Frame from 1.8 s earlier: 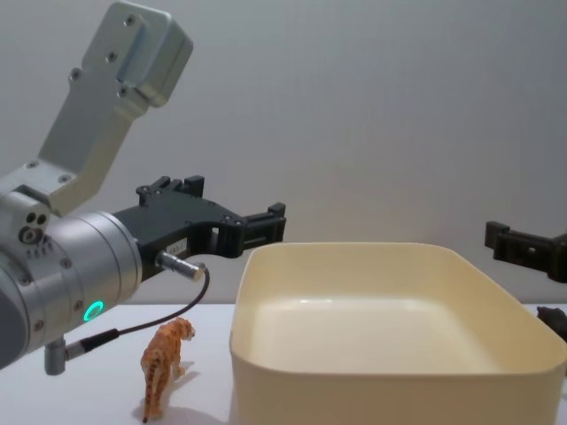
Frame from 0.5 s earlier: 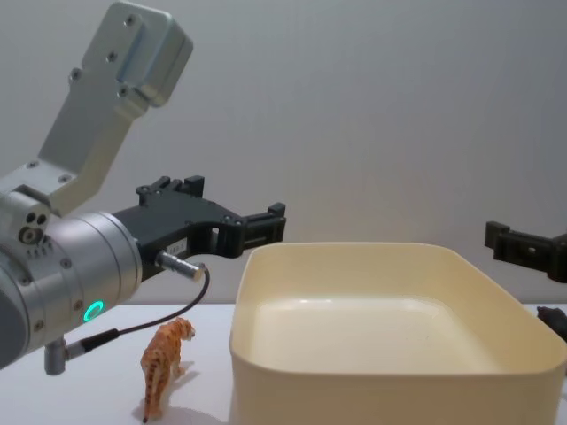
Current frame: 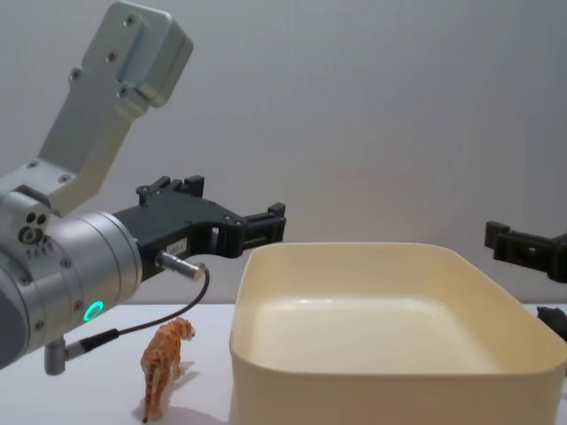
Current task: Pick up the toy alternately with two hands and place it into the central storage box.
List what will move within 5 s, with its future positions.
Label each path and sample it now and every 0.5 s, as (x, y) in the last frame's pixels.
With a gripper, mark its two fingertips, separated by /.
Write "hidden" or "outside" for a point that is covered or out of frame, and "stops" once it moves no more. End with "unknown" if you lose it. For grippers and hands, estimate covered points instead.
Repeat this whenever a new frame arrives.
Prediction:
right gripper: (490, 236)/(565, 208) (490, 236)/(565, 208) outside outside outside outside outside outside outside outside (499, 222)/(523, 217)

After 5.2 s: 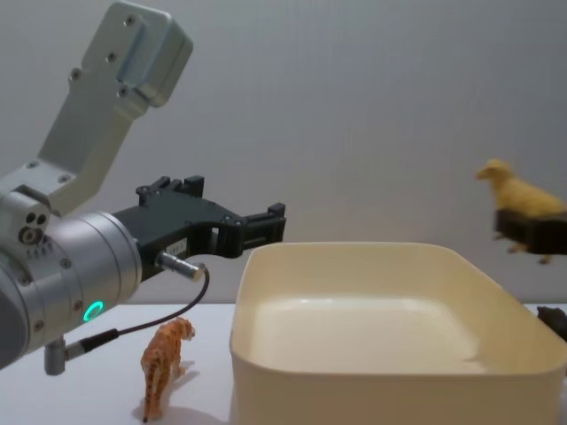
tan toy sheep: (527, 207) (379, 331) (371, 331) (364, 332) (356, 332) stops
black toy animal: (560, 333) (560, 333) (560, 333) (560, 333) (560, 333) (558, 333) (556, 333) (555, 333) hidden hidden (542, 272)
right gripper: (499, 222)/(523, 217) (408, 229)/(466, 226) outside outside outside outside outside (544, 333)/(565, 324) outside outside (510, 251)/(537, 251)

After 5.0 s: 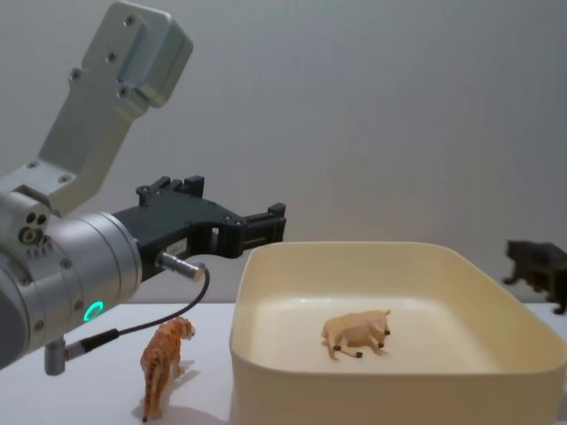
black toy animal: (542, 272) (434, 250) (406, 310) (383, 358) stops
left gripper: (197, 188)/(278, 221) (197, 188)/(278, 221) (197, 188)/(278, 221) (194, 192)/(276, 225) (178, 213)/(262, 243) (131, 264)/(221, 282) (115, 300)/(205, 314) (109, 327)/(198, 337) (116, 338)/(198, 346) (130, 341)/(189, 348) (143, 343)/(179, 349)
right gripper: (510, 251)/(537, 251) (416, 217)/(450, 212) (412, 203)/(457, 200) (417, 192)/(474, 189) (460, 192)/(530, 186) (471, 192)/(541, 186) stops

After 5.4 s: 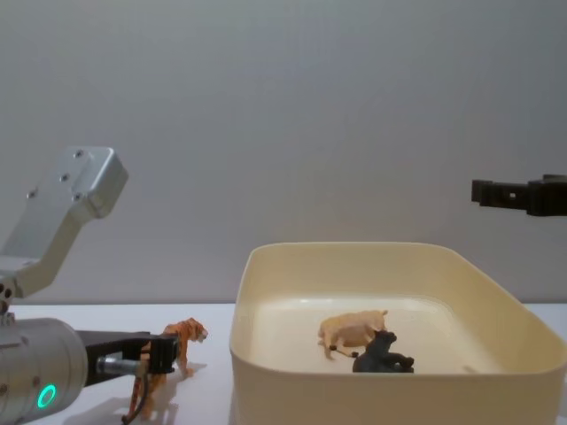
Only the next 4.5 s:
orange toy tiger: (166, 361) (163, 273) (160, 184) (212, 113) (268, 112) (310, 153) (337, 305) (346, 346) (352, 360) (357, 374)
tan toy sheep: (353, 331) (353, 331) (353, 331) (353, 331) (353, 331) (353, 331) (352, 324) (351, 321) stops
left gripper: (154, 345)/(172, 350) (152, 258)/(170, 263) (149, 171)/(168, 176) (200, 102)/(214, 106) (260, 97)/(272, 101) (307, 136)/(316, 139) (322, 141)/(346, 141) (330, 142)/(358, 142) (335, 143)/(365, 143) (341, 143)/(373, 143)

